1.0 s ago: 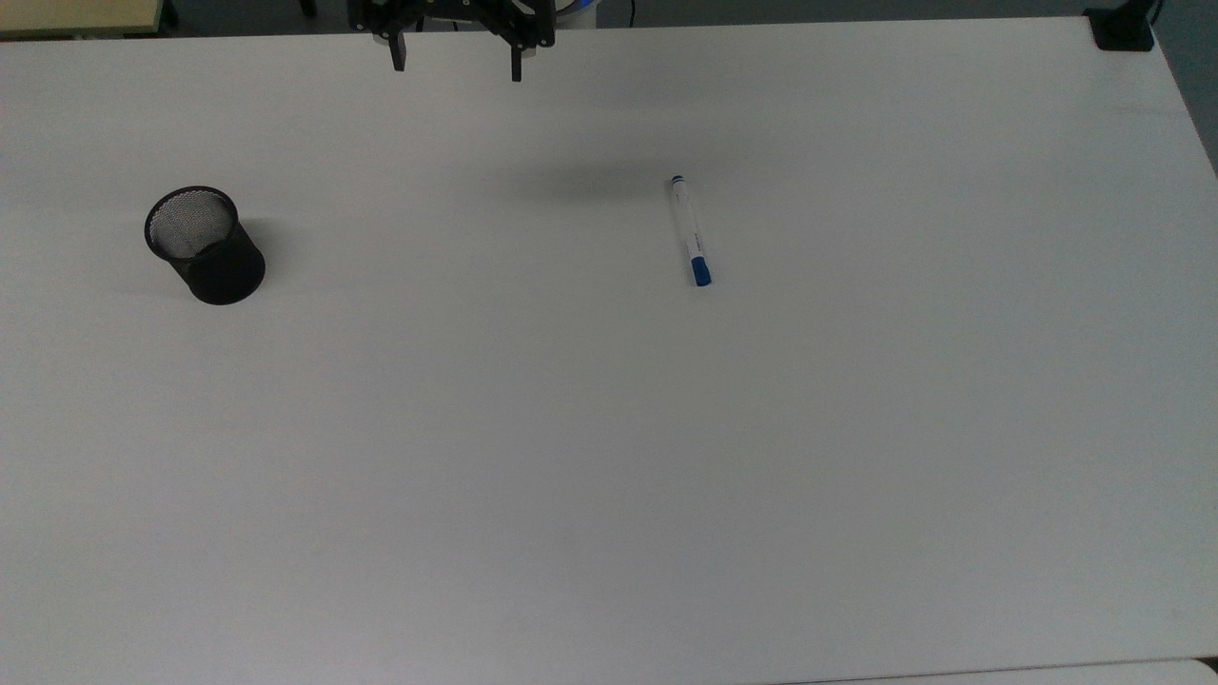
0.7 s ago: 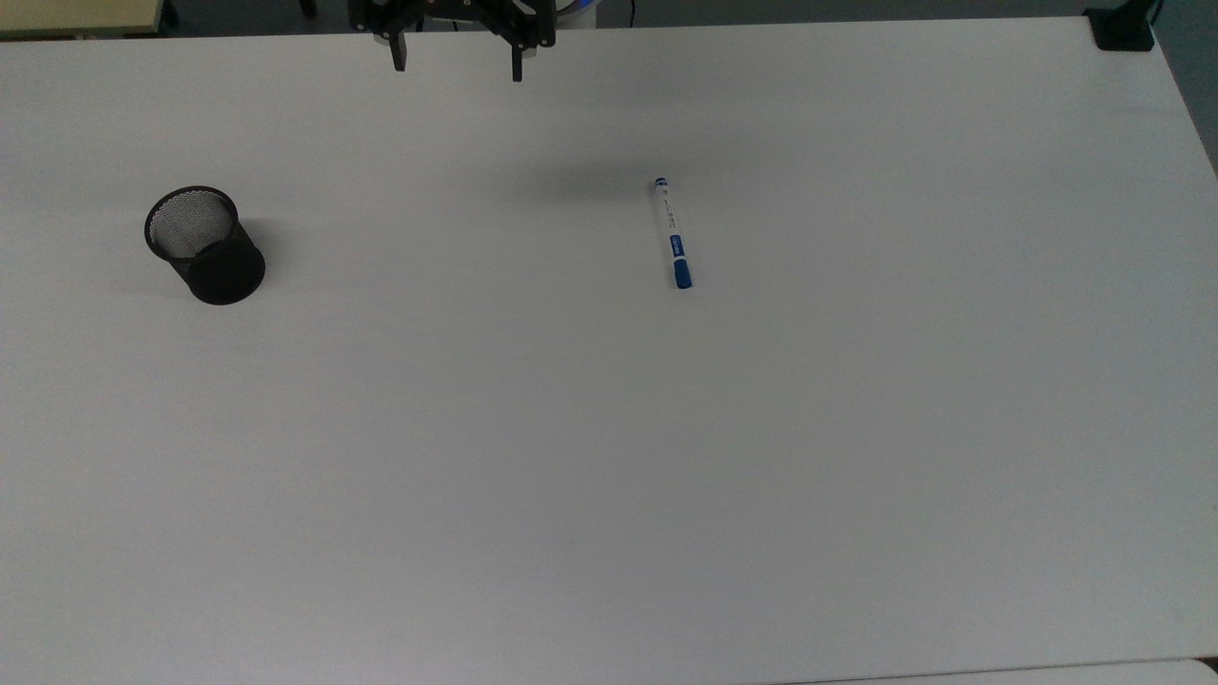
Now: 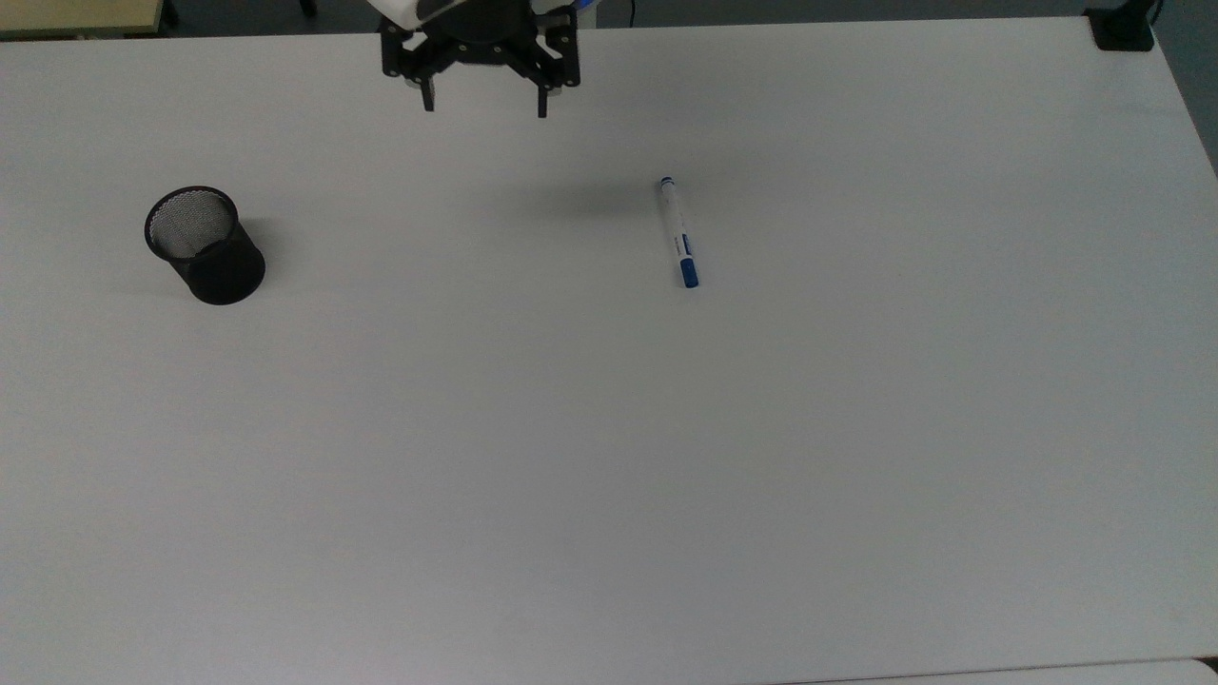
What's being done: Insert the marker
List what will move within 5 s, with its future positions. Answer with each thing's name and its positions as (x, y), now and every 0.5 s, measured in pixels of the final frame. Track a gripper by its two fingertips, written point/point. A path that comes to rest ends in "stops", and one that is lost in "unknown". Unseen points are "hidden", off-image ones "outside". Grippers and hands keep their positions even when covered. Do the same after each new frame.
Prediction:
white marker with blue cap: (679, 232) (674, 232) (668, 234) (673, 232) (670, 234) (624, 245) (463, 264) (237, 247) (159, 234) (177, 245) (198, 254)
gripper: (436, 105)/(540, 113) (550, 164)/(639, 156) (617, 222)/(696, 210) (643, 262)/(688, 257) (670, 266)/(687, 265) (639, 282)/(653, 282) (455, 291)/(472, 294) (197, 271)/(215, 277) (123, 255)/(140, 261) (139, 263)/(158, 269) (138, 236)/(223, 259)

